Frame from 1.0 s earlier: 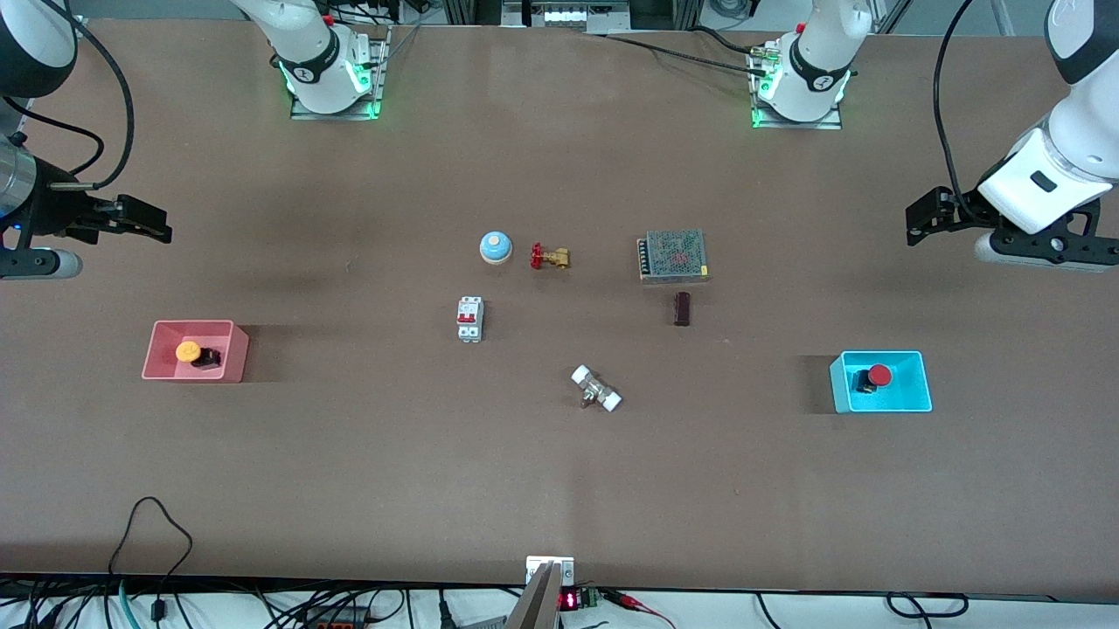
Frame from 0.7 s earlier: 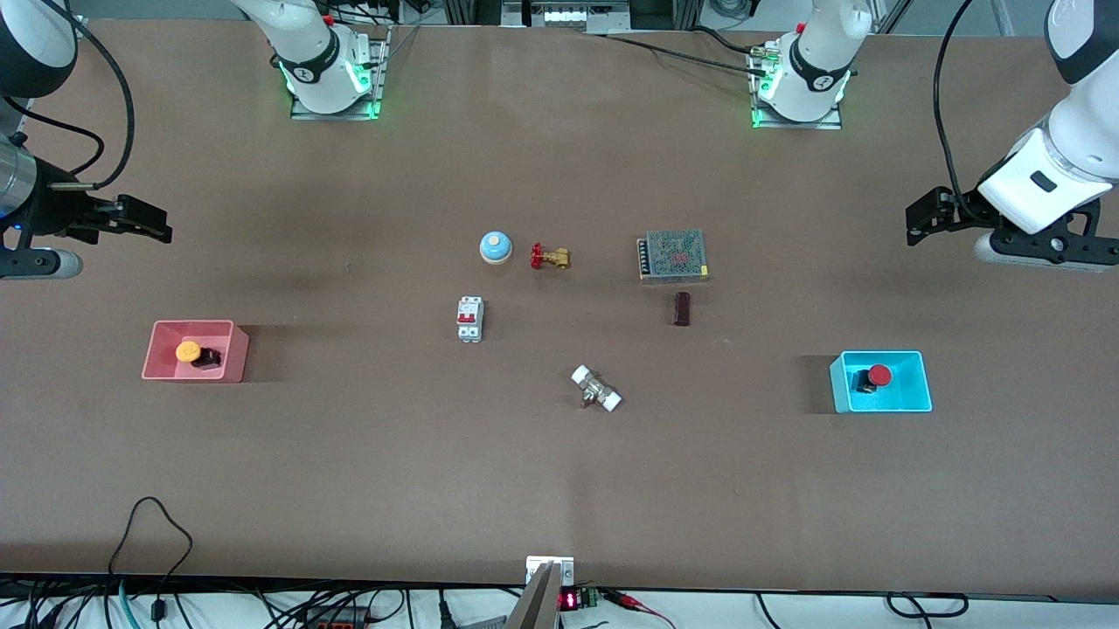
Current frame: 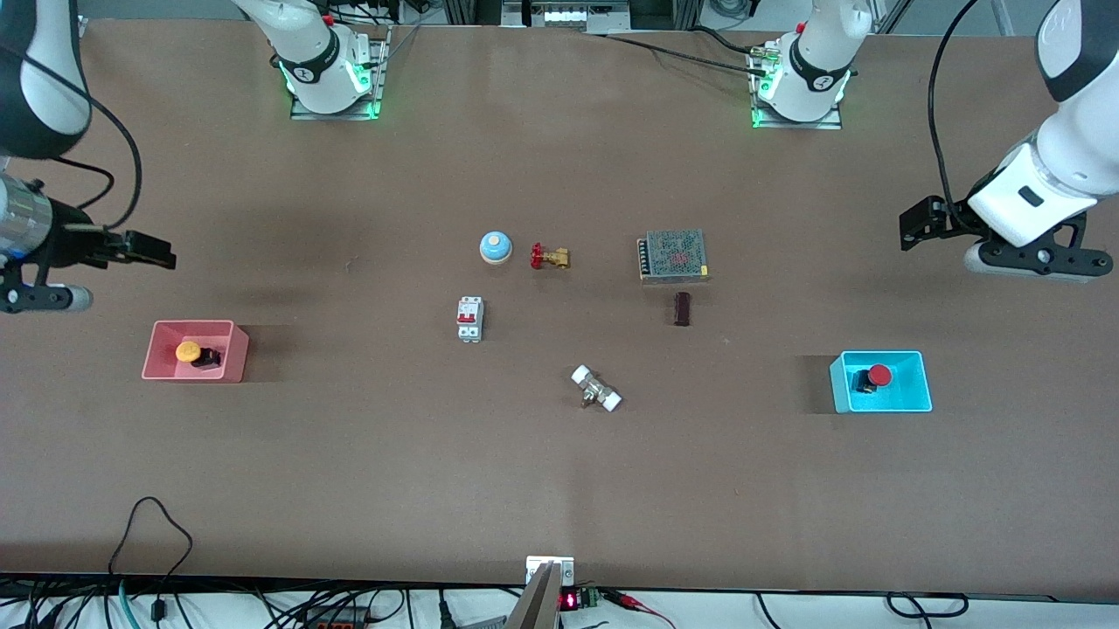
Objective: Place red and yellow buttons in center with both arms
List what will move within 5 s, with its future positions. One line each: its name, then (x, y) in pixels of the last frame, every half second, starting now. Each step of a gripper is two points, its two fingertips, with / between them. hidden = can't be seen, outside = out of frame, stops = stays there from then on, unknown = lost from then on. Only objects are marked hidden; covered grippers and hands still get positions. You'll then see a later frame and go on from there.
yellow push button: (198, 355) (198, 355) (198, 355) (198, 355) (198, 355) (198, 355) (198, 355) (186, 339) (223, 312) (315, 316) (348, 328)
robot's left gripper: (905, 245)/(973, 251) (901, 284)/(965, 288) (880, 361)/(935, 362) (863, 383)/(912, 384) (855, 379)/(897, 380) (869, 383)/(888, 384) (872, 382)/(894, 384) (722, 371)/(741, 367) (682, 378)/(699, 373) (674, 384)/(707, 374) (686, 384)/(736, 376)
robot's right gripper: (107, 261)/(169, 261) (118, 309)/(176, 308) (135, 340)/(190, 339) (148, 354)/(201, 352) (163, 356)/(213, 353) (168, 357)/(217, 354) (185, 358)/(208, 356) (177, 354)/(199, 352) (201, 303)/(225, 300) (316, 327)/(337, 325) (337, 332)/(357, 331)

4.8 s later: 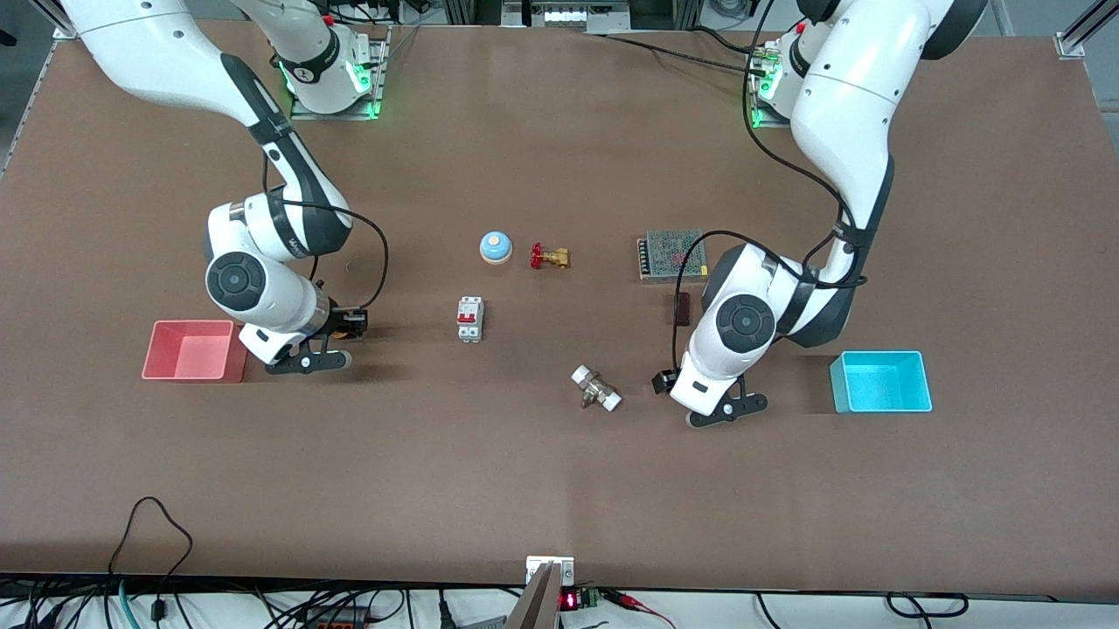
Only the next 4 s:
robot's left gripper: (667, 387)/(712, 375) (752, 375)/(810, 378) (857, 327)/(924, 338) (918, 316)/(989, 322) (908, 299)/(978, 306) (908, 267)/(977, 273) stops
robot's right gripper: (334, 332)/(355, 330) (338, 333)/(358, 332) (333, 335)/(365, 332) (274, 338)/(324, 339) (90, 290)/(153, 298) (99, 241)/(166, 246) stops

